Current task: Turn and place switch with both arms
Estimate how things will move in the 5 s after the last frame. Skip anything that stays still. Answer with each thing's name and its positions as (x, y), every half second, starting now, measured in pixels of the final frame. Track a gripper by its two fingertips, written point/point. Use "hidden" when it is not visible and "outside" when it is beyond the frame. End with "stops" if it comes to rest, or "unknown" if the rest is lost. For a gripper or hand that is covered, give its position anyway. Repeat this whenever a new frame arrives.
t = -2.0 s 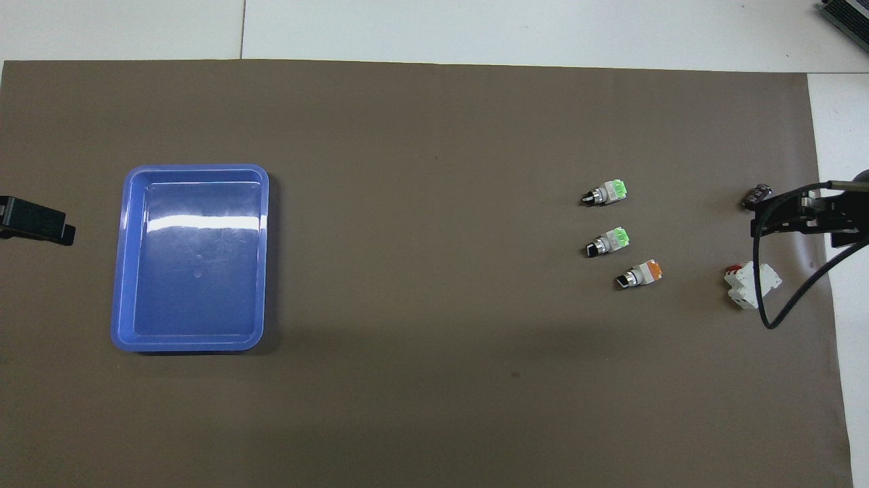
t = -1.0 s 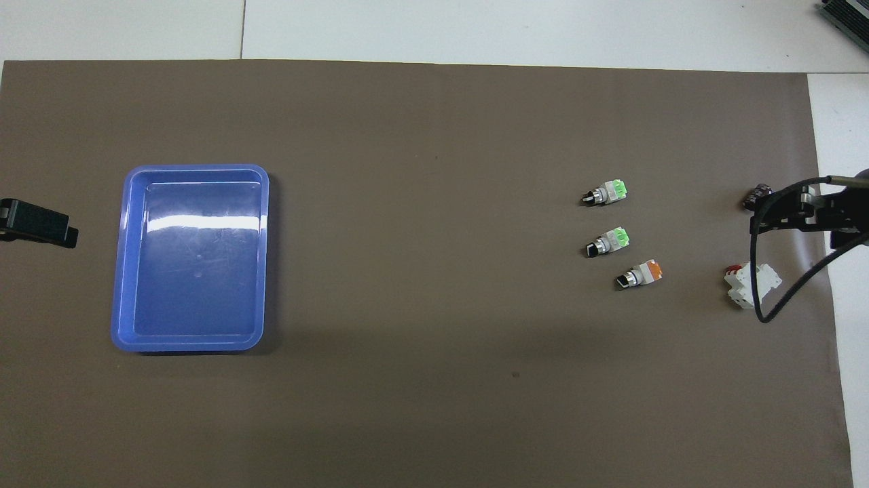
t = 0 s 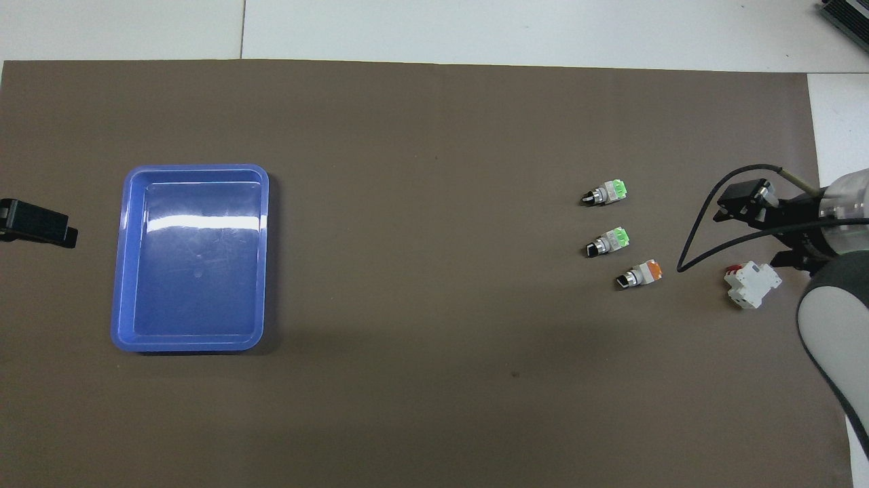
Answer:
orange-backed selector switch: (639, 275) (639, 275) (639, 275) (639, 275) (640, 280) (622, 277) (589, 265) (508, 266) (399, 273) (383, 271) (384, 269)
robot's left gripper: (64, 237)/outside (63, 237)/outside (64, 237)/outside (64, 237)/outside (65, 237)/outside (67, 236)/outside (78, 226)/(13, 223) (137, 222)/(82, 221) (227, 218)/(181, 240) (273, 219)/(236, 262) (330, 241)/(305, 273)
robot's right gripper: (781, 249)/(725, 208) (707, 279)/(675, 231) (672, 296)/(648, 252) (665, 290)/(646, 247) (652, 284)/(639, 251) (645, 282)/(637, 263) (625, 269)/(617, 246) (505, 283)/(500, 255) (386, 286)/(385, 255) stops

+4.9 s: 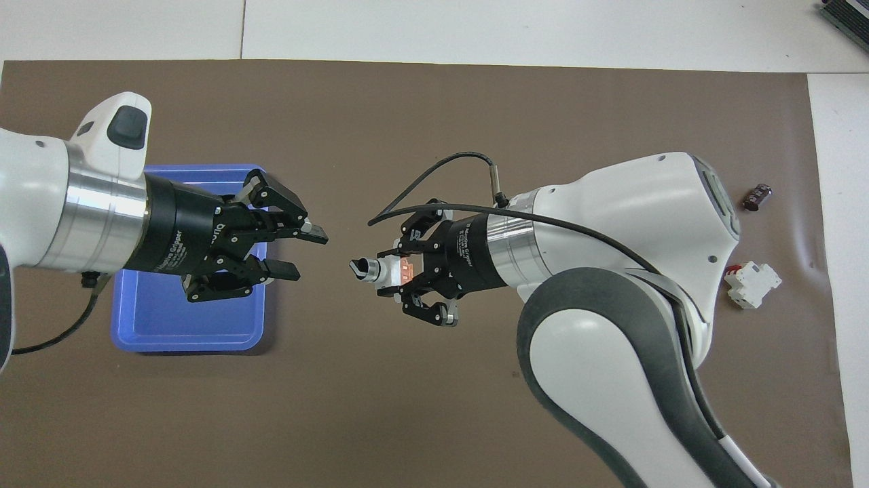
robot's left gripper: (319, 234)/(294, 268) (363, 262)/(342, 287) (350, 254)/(340, 267) (349, 251)/(340, 263) (348, 254)/(343, 259) (347, 254)/(342, 257) (348, 257)/(343, 256) stops

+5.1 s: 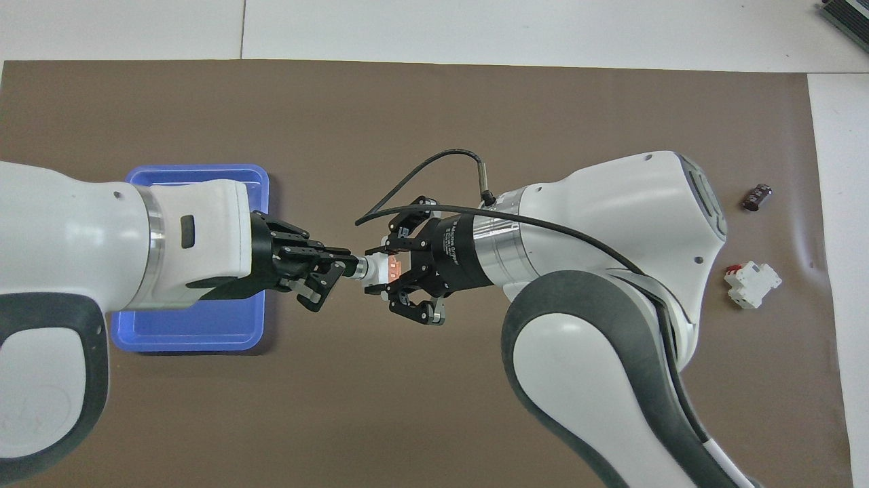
orange-backed selector switch: (372, 268) (357, 271) (301, 272) (238, 286) (224, 294) (231, 300) stops
robot's left gripper: (348, 261)/(343, 257) (338, 264)/(334, 259) (290, 265)/(285, 260) (228, 283)/(223, 278) (214, 291)/(210, 287) (226, 298)/(220, 292) (220, 308)/(182, 275) (185, 290)/(124, 272) (131, 235)/(57, 215) (96, 215)/(18, 198) (102, 223)/(25, 208)
robot's right gripper: (369, 286)/(369, 255) (387, 296)/(385, 244) (491, 291)/(473, 215) (643, 232)/(598, 179) (787, 214)/(717, 193) (830, 235)/(754, 220) (823, 235)/(746, 221) stops

